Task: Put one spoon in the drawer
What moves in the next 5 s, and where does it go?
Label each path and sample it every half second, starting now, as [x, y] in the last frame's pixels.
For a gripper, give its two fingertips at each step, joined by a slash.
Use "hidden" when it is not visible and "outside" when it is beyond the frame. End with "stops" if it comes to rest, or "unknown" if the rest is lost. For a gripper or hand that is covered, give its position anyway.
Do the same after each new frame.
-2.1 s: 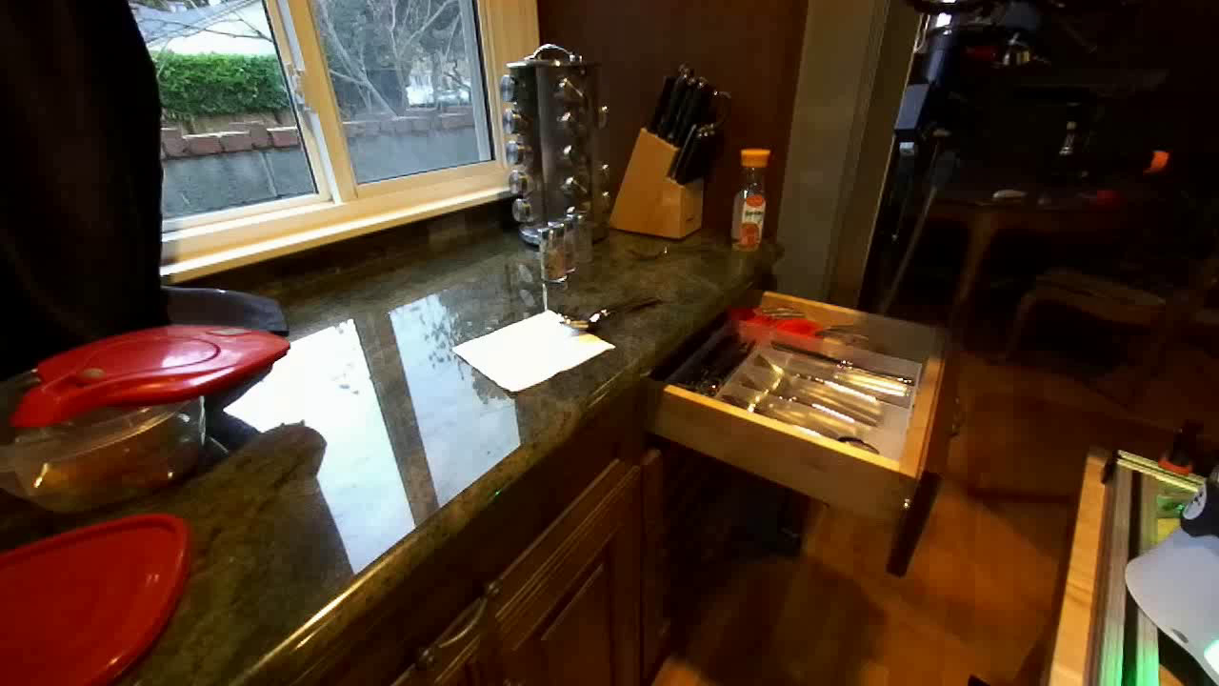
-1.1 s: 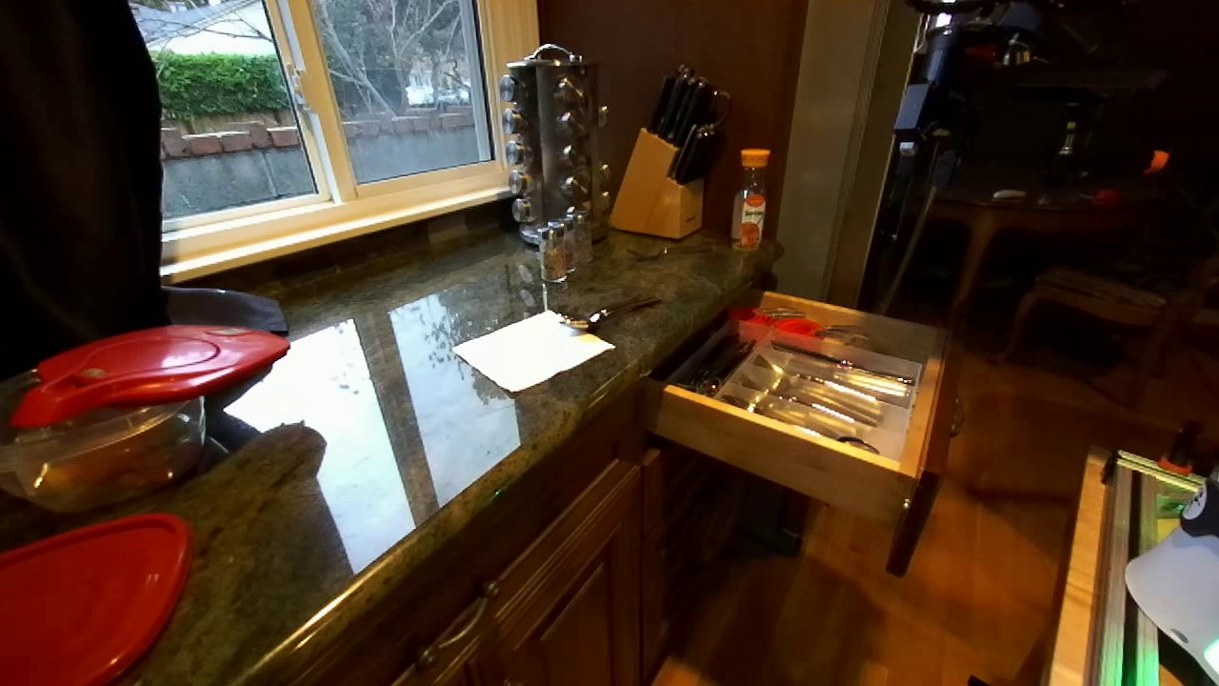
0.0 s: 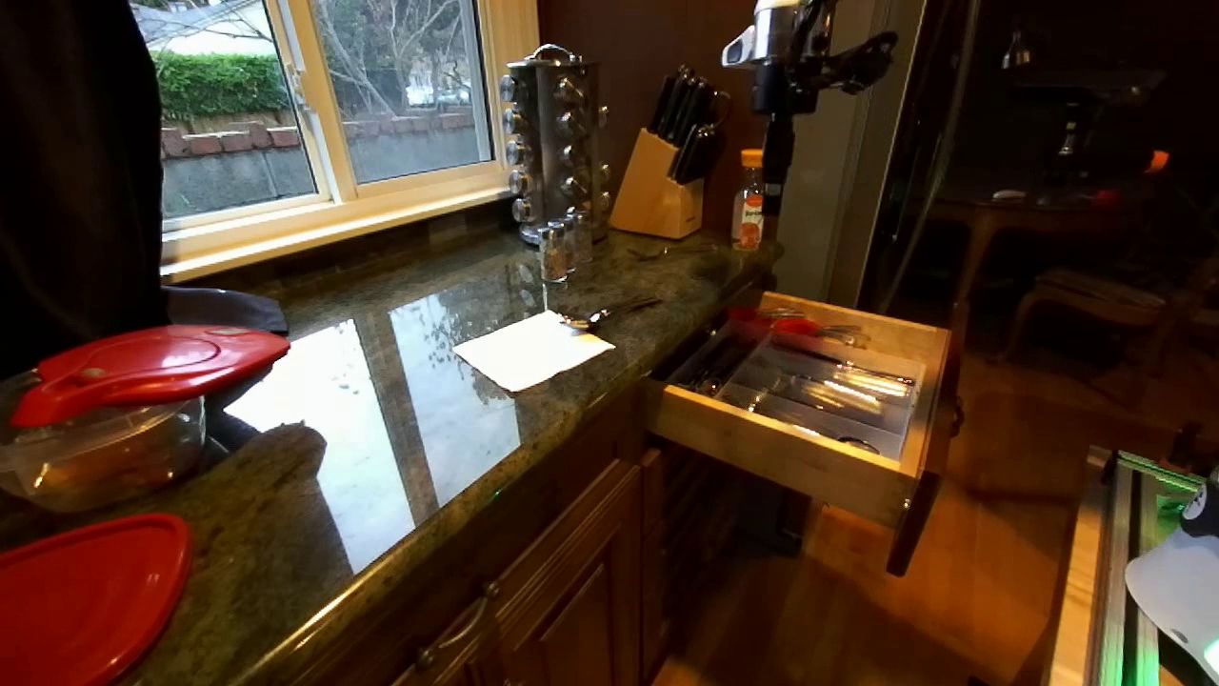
gripper: [774, 207]/[773, 216] [709, 224]/[726, 240] [680, 237]/[705, 256] [680, 236]/[705, 256] [654, 248]/[686, 267] [629, 272]/[669, 288] [612, 284]/[649, 295] [611, 298]/[640, 304] [612, 304]/[631, 307] [618, 302]/[618, 302] [613, 300]/[620, 301]

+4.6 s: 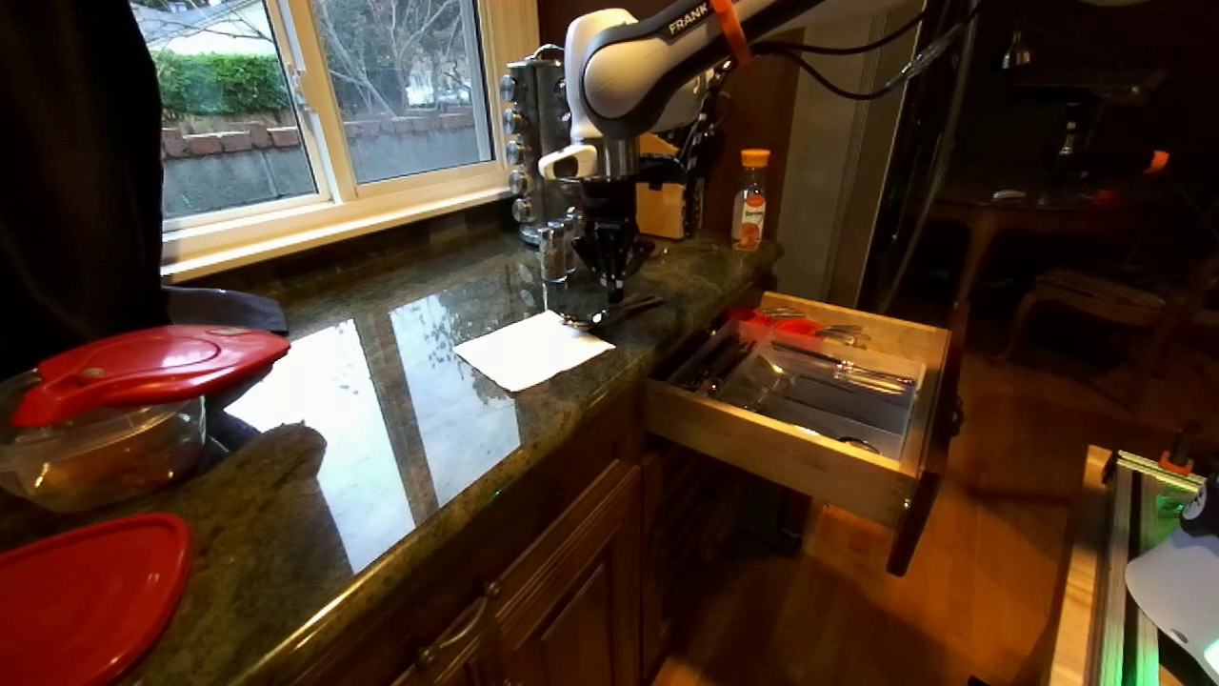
metal spoon: [606, 314] [606, 314] [607, 313] [604, 310] [608, 300] [633, 269] [691, 254] [752, 258] [770, 269] [777, 273] [809, 288]
gripper: [617, 301]/[617, 301] [610, 301]/[624, 303] [611, 305]/[620, 307] [610, 301]/[612, 301] [614, 295]/[616, 295] [638, 267]/[640, 268] [701, 252]/[703, 252] [770, 255]/[772, 256] [789, 263]/[790, 264] [796, 268]/[797, 269] [841, 282]/[842, 284]

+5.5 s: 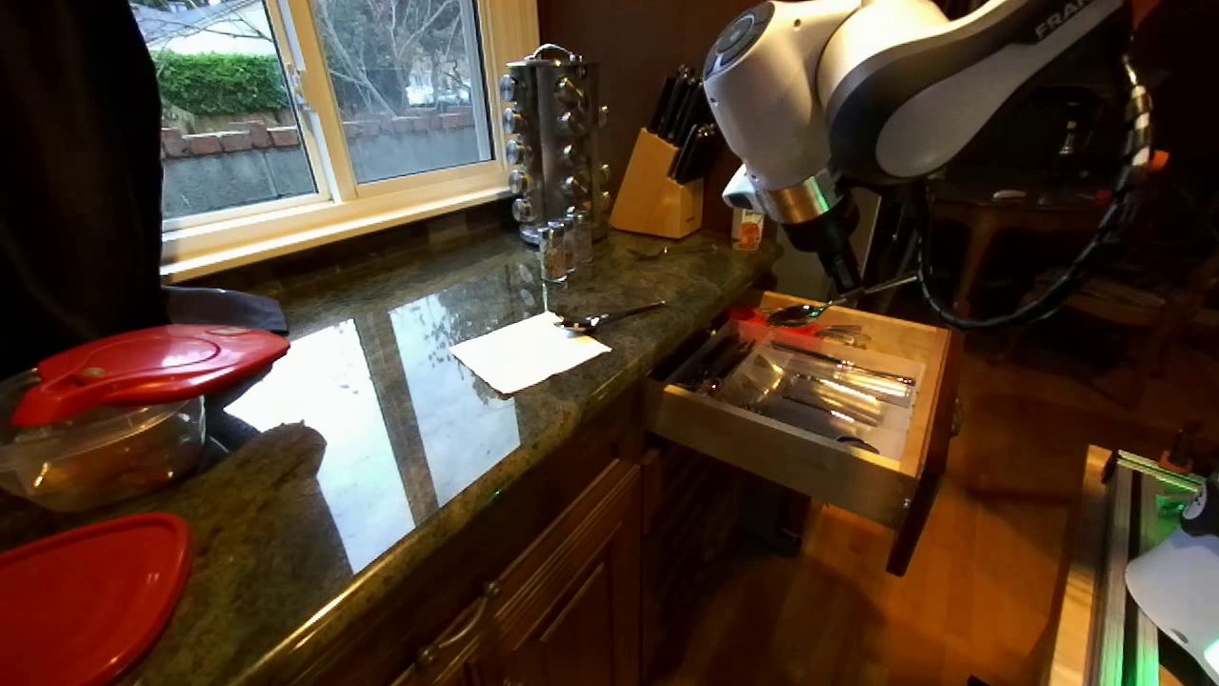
metal spoon: [838, 301] [814, 320] [790, 347] [793, 374] [796, 402] [795, 411] stops
gripper: [852, 293]/[853, 295] [824, 316]/[824, 318] [804, 340]/[804, 343] [807, 351]/[807, 354] [817, 387]/[817, 390] [820, 396]/[820, 399] [809, 391]/[809, 394] [800, 388]/[800, 397] [787, 360]/[788, 406] [789, 304]/[795, 366] [802, 248]/[813, 295]

